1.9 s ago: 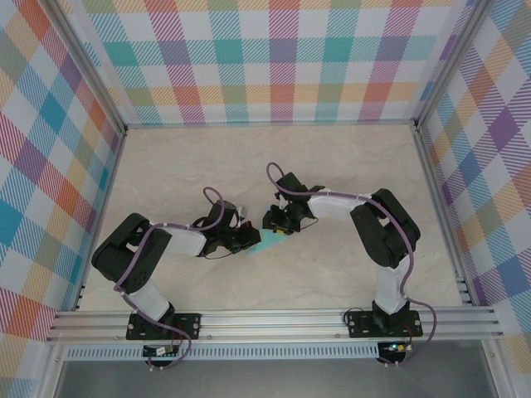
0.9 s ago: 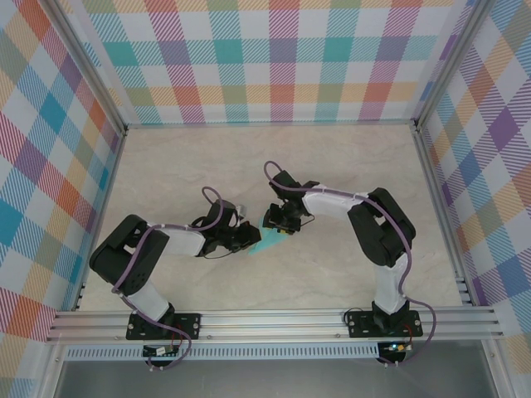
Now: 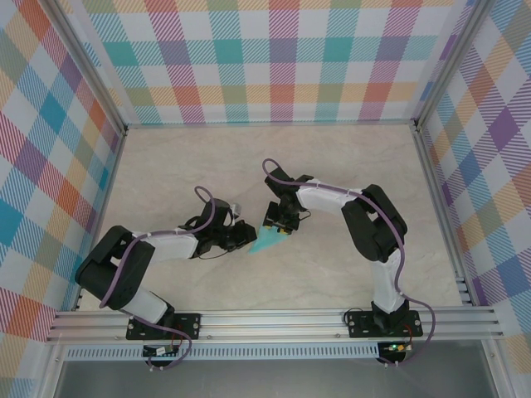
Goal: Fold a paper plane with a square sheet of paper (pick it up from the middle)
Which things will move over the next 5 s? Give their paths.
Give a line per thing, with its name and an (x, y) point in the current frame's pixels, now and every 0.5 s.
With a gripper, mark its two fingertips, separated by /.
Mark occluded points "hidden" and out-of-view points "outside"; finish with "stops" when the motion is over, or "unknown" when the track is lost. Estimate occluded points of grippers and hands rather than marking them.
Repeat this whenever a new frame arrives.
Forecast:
robot's right gripper: (269, 228)/(280, 232) (270, 229)/(280, 232) (270, 229)/(280, 233) (271, 230)/(280, 234) (271, 230)/(280, 234) (272, 231)/(280, 234) (273, 231)/(280, 234) (275, 228)/(284, 232) (270, 220)/(273, 221) (268, 226)/(271, 227) (271, 228)/(273, 229)

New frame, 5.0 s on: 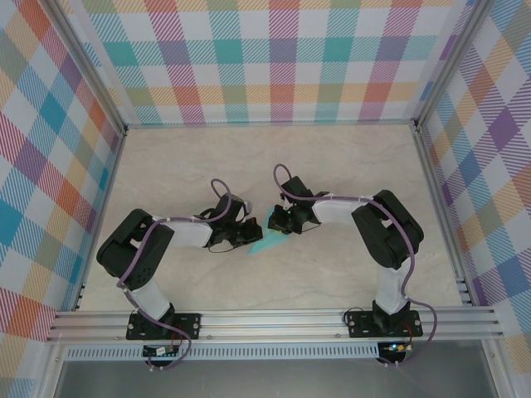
robot's right gripper: (271, 228)/(273, 229) (271, 228)/(273, 229) (271, 228)/(274, 229) (270, 229)/(272, 230) (274, 227)/(276, 227) (282, 214)/(285, 215) (274, 223)/(276, 224) (294, 209)/(296, 210) (272, 222)/(273, 222) (272, 230)/(273, 230) (272, 229)/(273, 230)

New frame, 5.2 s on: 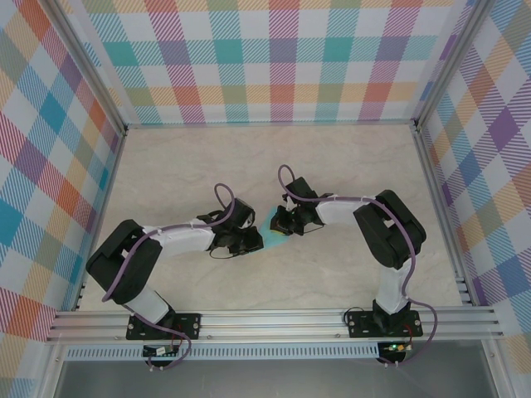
robot's right gripper: (272, 229)/(273, 230) (273, 229)/(274, 230) (273, 229)/(274, 230) (273, 229)/(274, 230) (273, 230)/(274, 230) (273, 230)/(274, 230) (273, 229)/(274, 230) (267, 227)/(268, 228) (258, 237)/(259, 237) (270, 231)/(271, 231) (287, 219)/(288, 220)

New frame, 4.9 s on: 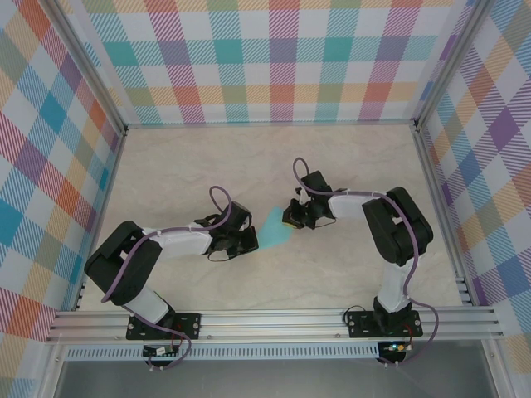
robot's left gripper: (255, 247)/(255, 247) (255, 246)/(255, 246) (255, 246)/(255, 246) (253, 248)/(253, 248) (245, 253)/(245, 253) (257, 243)/(257, 243) (253, 248)/(253, 248) (244, 244)/(246, 243) (237, 236)/(249, 231) (235, 236)/(247, 230) (232, 233)/(246, 225)
robot's right gripper: (284, 221)/(285, 222) (295, 211)/(296, 211) (267, 231)/(268, 231) (267, 234)/(268, 234) (267, 234)/(268, 235) (267, 234)/(268, 235) (267, 235)/(268, 235) (265, 233)/(268, 234) (273, 220)/(284, 227) (270, 222)/(277, 227) (265, 226)/(267, 227)

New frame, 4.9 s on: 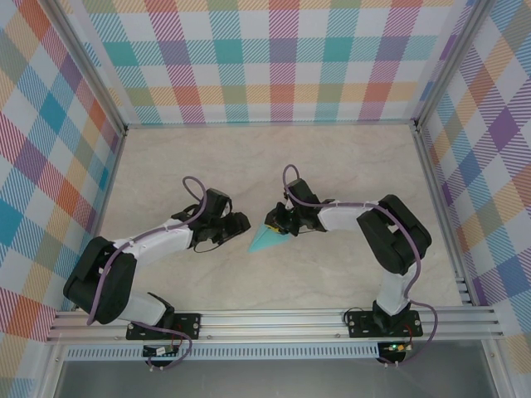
light blue folded paper: (273, 230) (269, 219) (265, 208) (261, 200) (242, 205) (218, 207) (222, 213) (226, 216) (227, 217) (233, 220) (254, 224)
robot's left gripper: (233, 233)/(246, 226) (233, 225)/(249, 211) (249, 214)/(257, 203) (253, 208)/(255, 206) (241, 208)/(241, 208) (211, 210)/(211, 210) (223, 222)/(235, 223) (201, 216)/(225, 207) (173, 241)/(194, 223) (177, 243)/(198, 224) (188, 237)/(208, 220)
robot's right gripper: (265, 224)/(268, 226) (268, 205)/(268, 206) (260, 200)/(261, 201) (258, 201)/(259, 202) (269, 203)/(281, 211) (284, 209)/(306, 218) (294, 212)/(318, 222) (265, 221)/(291, 227) (222, 228)/(233, 230) (226, 237)/(237, 238) (262, 243)/(272, 240)

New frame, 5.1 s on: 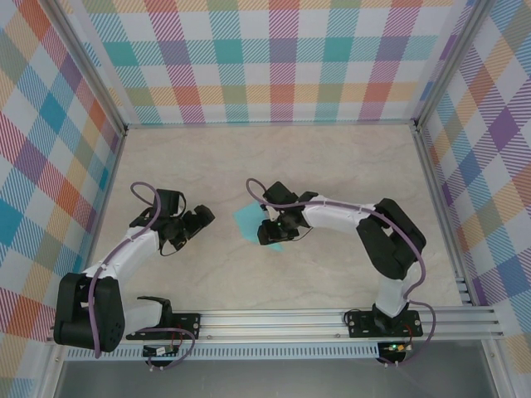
robot's left gripper: (191, 236)/(211, 219) (207, 233)/(226, 219) (226, 237)/(243, 223) (244, 241)/(253, 232) (247, 237)/(254, 231) (251, 232)/(251, 232) (252, 227)/(252, 227) (252, 225)/(252, 225) (251, 226)/(251, 226) (251, 226)/(251, 226) (236, 225)/(247, 213)
robot's right gripper: (262, 242)/(272, 240) (258, 227)/(267, 228) (263, 230)/(271, 232) (265, 229)/(272, 232) (265, 228)/(272, 231) (266, 226)/(279, 229) (272, 223)/(292, 216) (263, 238)/(274, 225) (259, 240)/(266, 229) (260, 234)/(264, 228) (261, 234)/(262, 233)

